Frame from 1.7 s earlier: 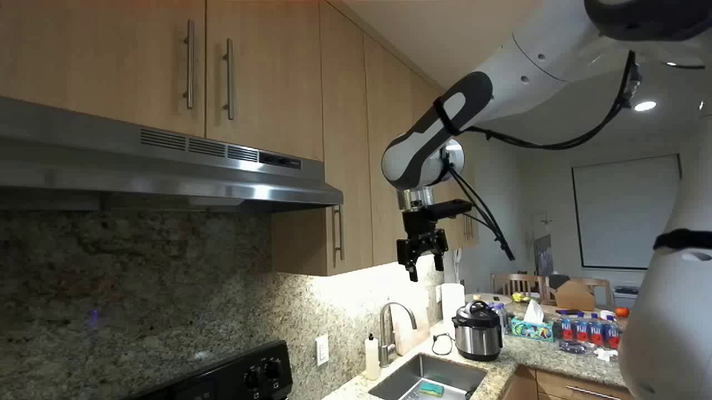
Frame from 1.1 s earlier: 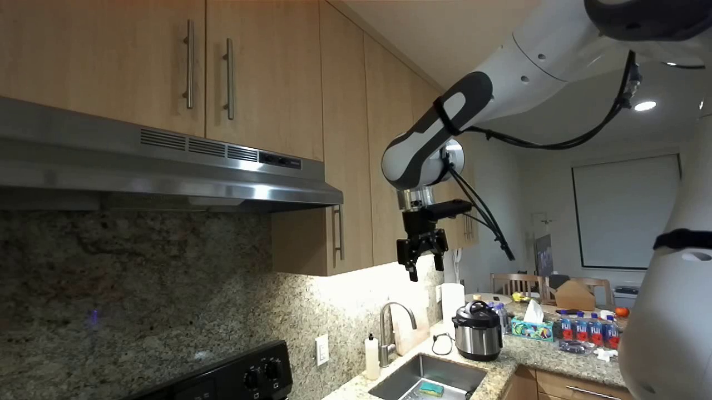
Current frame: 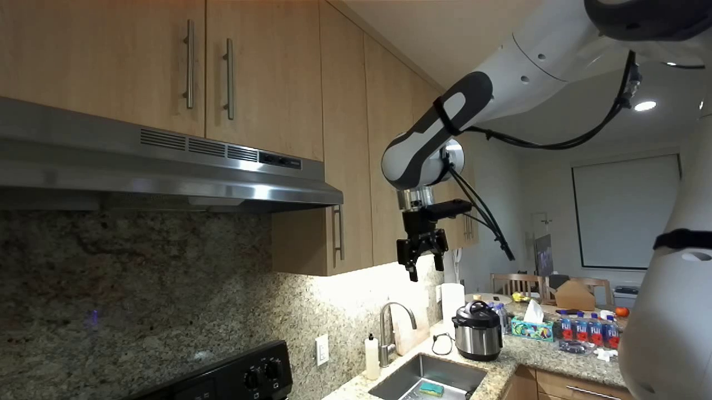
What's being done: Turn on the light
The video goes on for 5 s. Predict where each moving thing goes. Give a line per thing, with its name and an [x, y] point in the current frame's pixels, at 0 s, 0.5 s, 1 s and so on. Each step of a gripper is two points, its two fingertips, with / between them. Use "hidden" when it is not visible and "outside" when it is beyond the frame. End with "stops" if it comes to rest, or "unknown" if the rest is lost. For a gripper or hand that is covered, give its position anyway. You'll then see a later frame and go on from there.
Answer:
gripper: [440, 271]/[416, 281] [440, 271]/[416, 281] [440, 271]/[416, 281] [440, 271]/[416, 281] [440, 271]/[416, 281] [440, 271]/[416, 281] [440, 271]/[416, 281] [440, 271]/[416, 281] [440, 271]/[416, 281] [440, 271]/[416, 281] [430, 257]/[405, 266]

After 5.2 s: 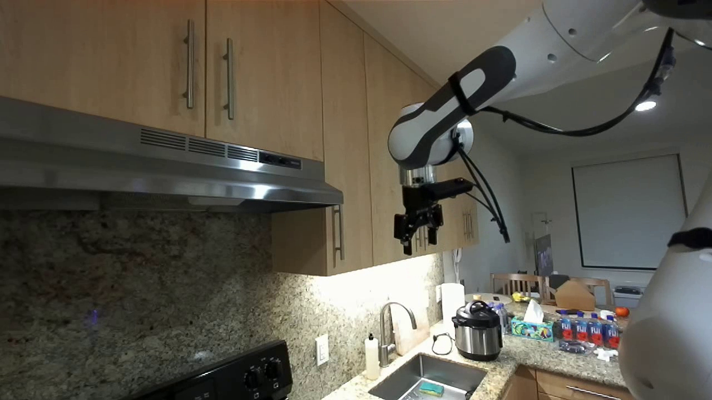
gripper: [432, 244]/[409, 254] [441, 209]/[426, 221] [418, 186]/[410, 200] [356, 159]/[348, 173] [346, 157]/[338, 170] [350, 155]/[338, 166] [327, 148]/[314, 153] [312, 152]/[302, 154] [312, 152]/[303, 154] [309, 153]/[299, 155] [286, 152]/[273, 154]

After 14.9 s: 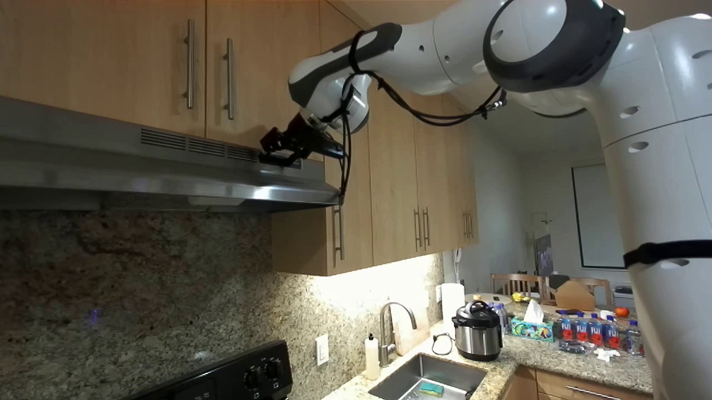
gripper: [286, 165]/[261, 160] [285, 165]/[261, 160] [285, 165]/[261, 160] [285, 165]/[261, 161] [271, 161]/[247, 157] [256, 156]/[231, 152] [261, 148]/[235, 144] [269, 158]/[243, 155] [289, 156]/[261, 155] [303, 173]/[275, 173] [315, 216]/[286, 215]

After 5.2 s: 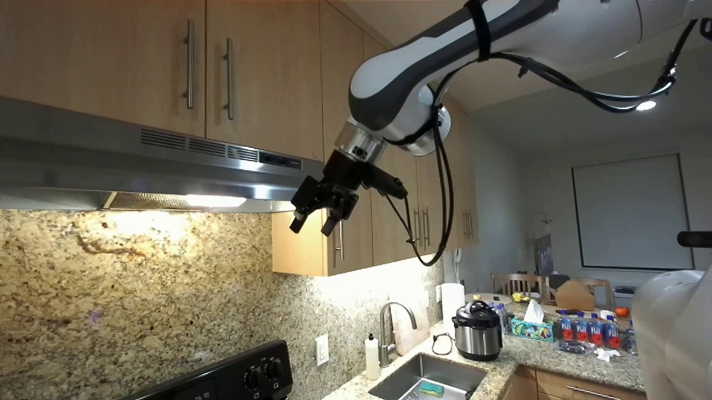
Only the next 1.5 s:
gripper: [324, 234]/[295, 231] [349, 263]/[322, 255] [356, 264]/[331, 254] [356, 264]/[331, 254]

